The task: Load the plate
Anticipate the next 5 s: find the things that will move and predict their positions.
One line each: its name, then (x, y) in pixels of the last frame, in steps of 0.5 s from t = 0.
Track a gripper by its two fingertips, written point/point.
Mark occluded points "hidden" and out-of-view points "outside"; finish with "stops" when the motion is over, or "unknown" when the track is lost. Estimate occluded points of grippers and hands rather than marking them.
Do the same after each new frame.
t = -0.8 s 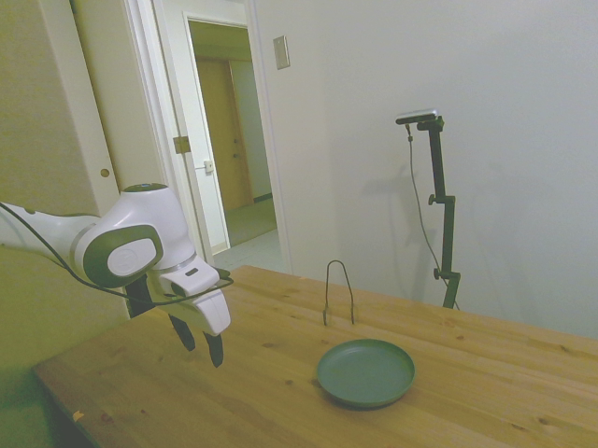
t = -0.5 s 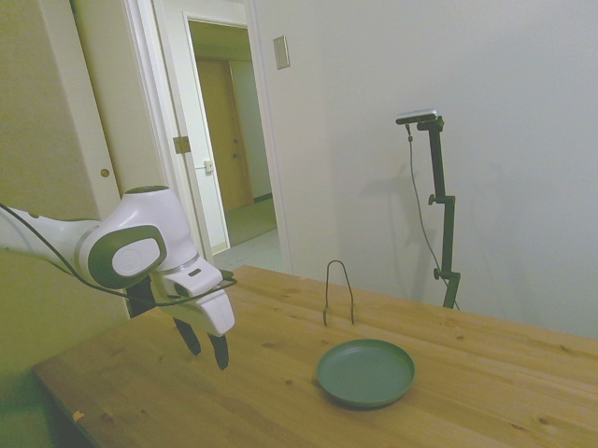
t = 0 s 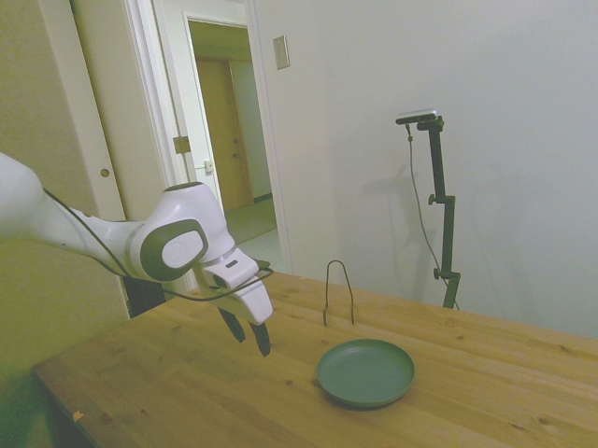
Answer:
green plate: (365, 372) (365, 372) (365, 372) (365, 372) (365, 372) (361, 373) (355, 376) (348, 377) (340, 367) (329, 342) (316, 310)
gripper: (264, 350)/(242, 338) (290, 344)/(267, 332) (320, 348)/(298, 335) (329, 356)/(308, 345) (331, 363)/(310, 351) (327, 361)/(315, 354) (324, 357)/(319, 355) (322, 351)/(322, 351) (316, 336)/(316, 336) (310, 303)/(310, 303) (298, 266)/(298, 266)

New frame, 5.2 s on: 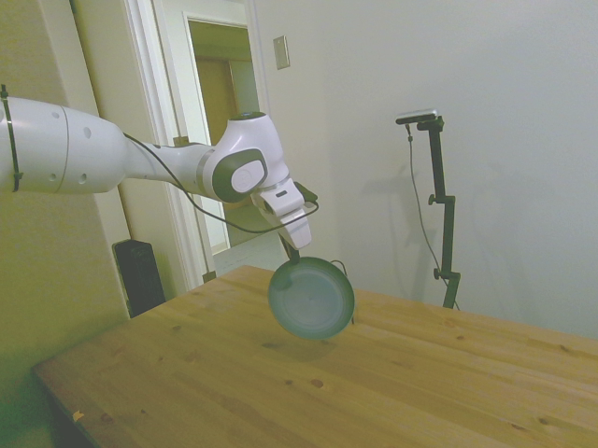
green plate: (311, 298) (318, 279) (320, 258) (326, 251) (336, 255) (336, 259) (337, 264) (340, 270) (343, 276) stops
gripper: (295, 259)/(295, 259) (299, 242)/(299, 242) (294, 227)/(294, 227) (303, 224)/(303, 224) (312, 227)/(312, 227) (312, 232)/(312, 232) (313, 235)/(313, 235) (316, 245)/(316, 245) (315, 252)/(315, 252) (319, 252)/(319, 252) (324, 255)/(314, 245)

